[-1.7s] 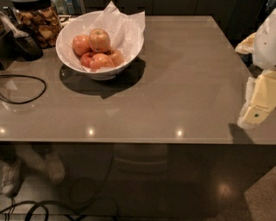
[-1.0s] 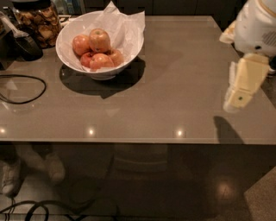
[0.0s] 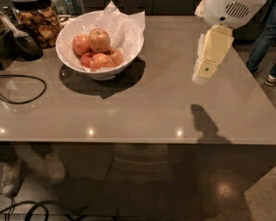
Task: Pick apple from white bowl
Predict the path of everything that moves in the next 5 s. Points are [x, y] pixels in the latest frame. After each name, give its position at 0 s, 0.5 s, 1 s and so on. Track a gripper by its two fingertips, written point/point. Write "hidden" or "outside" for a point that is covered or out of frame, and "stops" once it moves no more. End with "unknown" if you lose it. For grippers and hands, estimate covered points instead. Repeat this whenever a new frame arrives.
robot gripper: [198, 81]/[201, 47] [179, 60]/[184, 31] [173, 47]/[179, 19] [159, 49]/[165, 23] [145, 47]/[150, 22] [131, 42]/[135, 19] [120, 40]/[124, 17] [110, 38]/[114, 16] [97, 35]/[101, 15] [93, 38]/[98, 17] [92, 39]/[98, 20]

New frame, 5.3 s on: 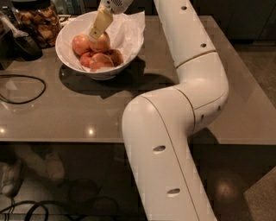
robot gripper: [92, 40]/[97, 21] [92, 42]/[98, 23] [94, 44]/[99, 25] [95, 48]/[100, 28] [97, 50]/[102, 31] [98, 49]/[101, 33] [98, 48]/[101, 34] [98, 48]/[101, 34] [97, 44]/[100, 30] [93, 45]/[97, 32] [91, 45]/[96, 32]

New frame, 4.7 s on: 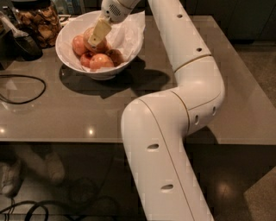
red-yellow apple: [95, 40] [95, 40] [94, 40] [93, 36] [91, 34] [89, 36] [91, 42] [100, 41] stops
robot gripper: [92, 45]/[96, 32] [91, 44]/[96, 32] [91, 44]/[95, 32] [89, 39]/[94, 27] [86, 36]/[91, 24] [85, 33]/[89, 23] [85, 30]/[88, 25] [86, 32]/[90, 24] [84, 35]/[91, 19] [84, 37]/[92, 17] [86, 36]/[94, 16]

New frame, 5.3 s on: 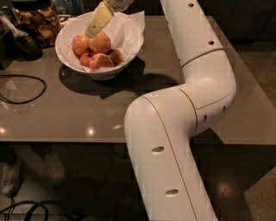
robot gripper: [89, 35]/[97, 16] [89, 35]/[97, 16] [88, 38]/[96, 19] [89, 40]/[96, 21] [91, 42]/[98, 23] [94, 43]/[101, 24] [97, 43]/[103, 25] [96, 44]/[102, 26] [93, 47]/[98, 28] [91, 48]/[97, 29] [90, 49]/[95, 30]

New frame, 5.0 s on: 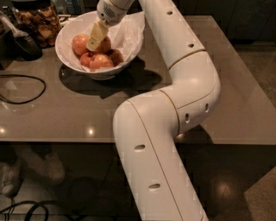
red-yellow apple: [100, 41] [100, 41] [100, 41] [100, 41] [100, 41] [100, 41] [99, 41] [98, 38] [95, 28] [89, 22] [82, 14]
robot gripper: [90, 49]/[95, 30] [91, 49]/[96, 30] [91, 51]/[97, 32] [93, 53]/[99, 33] [93, 53]/[99, 34] [93, 53]/[100, 35] [94, 51]/[100, 36] [93, 48]/[99, 33] [90, 38]/[96, 23] [85, 32]/[91, 17] [78, 24]/[84, 9]

